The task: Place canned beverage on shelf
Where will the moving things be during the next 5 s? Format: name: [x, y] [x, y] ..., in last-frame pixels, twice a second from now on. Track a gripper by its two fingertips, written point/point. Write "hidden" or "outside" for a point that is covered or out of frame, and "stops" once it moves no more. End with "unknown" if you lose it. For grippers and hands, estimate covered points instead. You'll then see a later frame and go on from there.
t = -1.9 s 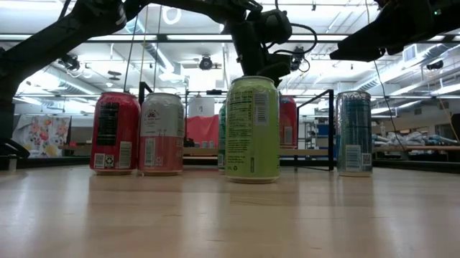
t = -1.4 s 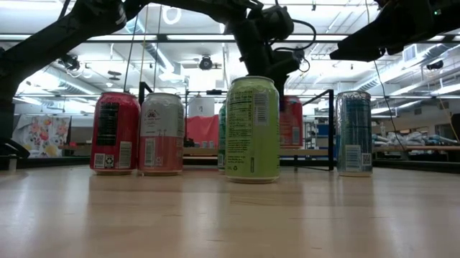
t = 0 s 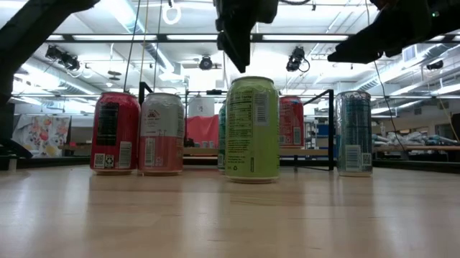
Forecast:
robot's left gripper: [244, 73]/[247, 66] [249, 67]/[252, 63] [273, 62]/[276, 53] [279, 57]/[279, 50] [279, 74]/[279, 71] [266, 63]/[266, 60] [250, 73]/[250, 70] [249, 100]/[252, 95] [239, 120]/[239, 119] [242, 121]/[243, 119] [242, 121]/[244, 119]

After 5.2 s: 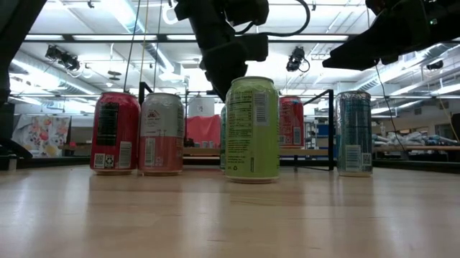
teal can: [240, 136] [238, 134] [233, 123] [226, 105] [229, 101] [234, 111] [233, 115] [233, 119] [232, 122] stops
robot's left gripper: [242, 121]/[244, 119] [239, 116]/[239, 114] [237, 112]/[237, 110] [231, 94]/[231, 89] [227, 88]/[234, 86] [232, 99]/[239, 97] [230, 101]/[237, 100] [229, 111]/[237, 109] [231, 107]/[238, 105] [231, 112]/[237, 110] [232, 118]/[239, 116]

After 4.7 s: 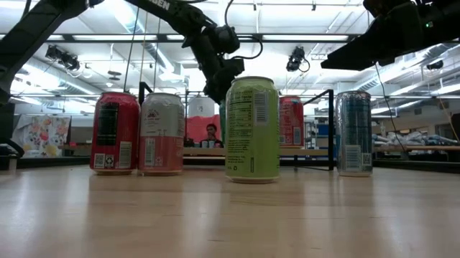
robot's left gripper: [231, 113]/[237, 111] [233, 118]/[241, 116] [233, 119]/[240, 117] [232, 116]/[240, 115] [237, 97]/[246, 95] [216, 99]/[221, 96] [213, 79]/[220, 75] [197, 96]/[203, 93] [212, 115]/[222, 115] [218, 117]/[227, 118] [221, 116]/[227, 117]

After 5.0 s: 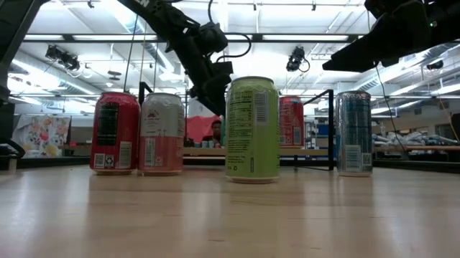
white and pink can: [161, 134] [161, 134] [161, 134] [161, 134] [161, 134] [159, 134] [157, 134] [181, 116] [212, 98] [228, 106] [239, 117]
robot's left gripper: [221, 116]/[227, 117] [224, 115]/[229, 115] [215, 113]/[217, 112] [213, 84]/[211, 76] [186, 100]/[181, 94] [165, 120]/[157, 117] [165, 123]/[155, 121] [169, 119]/[160, 116] [215, 88]/[215, 81] [231, 92]/[236, 89] [237, 107]/[241, 105]

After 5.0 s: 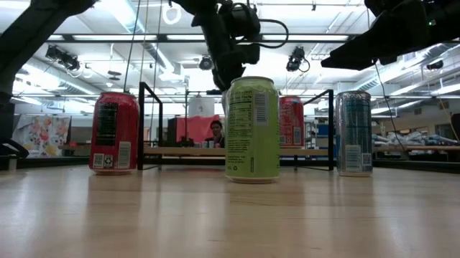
robot's left gripper: [237, 107]/[241, 105] [239, 110]/[241, 108] [241, 109]/[243, 108] [238, 108]/[237, 110] [237, 101]/[233, 110] [238, 66]/[239, 64] [248, 44]/[247, 13] [265, 51]/[270, 27] [276, 70]/[281, 53] [272, 80]/[276, 60] [271, 82]/[274, 64]

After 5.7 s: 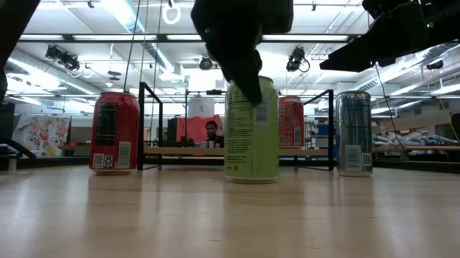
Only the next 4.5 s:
lime green can: [252, 130] [225, 110] [213, 88] [201, 90] [195, 92] [196, 98] [200, 108] [204, 111] [207, 114] [201, 121]
robot's left gripper: [260, 111]/[257, 102] [240, 111]/[231, 105] [227, 74]/[212, 62] [226, 71]/[197, 76] [213, 75]/[191, 83] [201, 90]/[204, 90] [196, 103]/[208, 98] [203, 104]/[210, 101] [209, 106]/[209, 103] [205, 114]/[202, 111]

